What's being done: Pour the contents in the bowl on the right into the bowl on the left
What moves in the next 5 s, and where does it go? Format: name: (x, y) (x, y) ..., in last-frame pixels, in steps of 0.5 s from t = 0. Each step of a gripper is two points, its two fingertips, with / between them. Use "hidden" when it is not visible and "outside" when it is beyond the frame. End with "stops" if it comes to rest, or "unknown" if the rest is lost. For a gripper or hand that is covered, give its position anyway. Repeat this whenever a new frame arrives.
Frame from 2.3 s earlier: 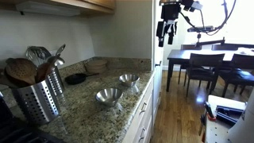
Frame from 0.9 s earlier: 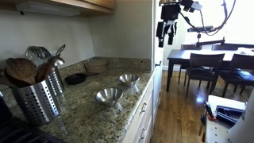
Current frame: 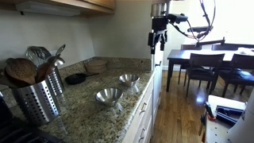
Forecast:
gripper: (161, 50)/(153, 54) (155, 52)/(147, 56) (147, 51)/(139, 55) (141, 58)/(134, 62) (144, 63)/(136, 67) (147, 68)/(139, 71) (147, 71)/(140, 76) (144, 71)/(137, 74) (140, 70)/(133, 73) (140, 72)/(133, 76) (141, 73)/(134, 78)

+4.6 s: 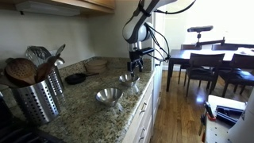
gripper: (141, 72)/(133, 76) (141, 74)/(134, 78) (139, 76)/(135, 79) (137, 77)/(136, 78) (136, 75)/(135, 76) (135, 72)/(134, 72) (134, 70)/(133, 71) (135, 73)/(134, 73) (134, 75)/(133, 76) (135, 78)/(134, 78) (135, 78)/(134, 79)

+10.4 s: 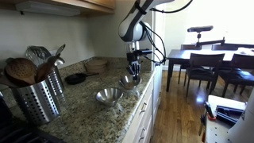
steel bowl with nuts: (131, 82) (130, 78) (129, 75) (128, 72) (126, 71) (125, 71) (124, 73) (123, 74) (121, 74) (119, 73) (117, 73)
gripper: (136, 79)/(135, 80) (135, 78)/(135, 78) (134, 71)/(133, 71) (132, 70)/(132, 70) (131, 69)/(130, 69) (129, 67)/(129, 68) (127, 69)/(127, 69) (127, 69)/(126, 69) (125, 66)/(125, 66) (122, 65)/(122, 66) (121, 67)/(120, 68)

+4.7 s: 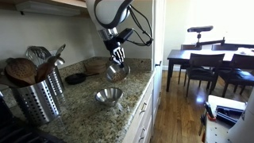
steel bowl with nuts: (118, 73) (116, 73) (115, 74) (115, 75) (114, 77) (114, 76) (114, 76) (113, 76) (112, 77) (111, 76) (110, 75)
gripper: (122, 67)/(122, 67) (120, 67)/(119, 68) (118, 67)/(118, 68) (118, 67)/(118, 68) (117, 68)/(116, 69) (116, 66)/(116, 67) (116, 65)/(116, 66) (115, 66)/(114, 67) (114, 66)/(114, 67) (112, 65)/(112, 66) (111, 64)/(111, 65)

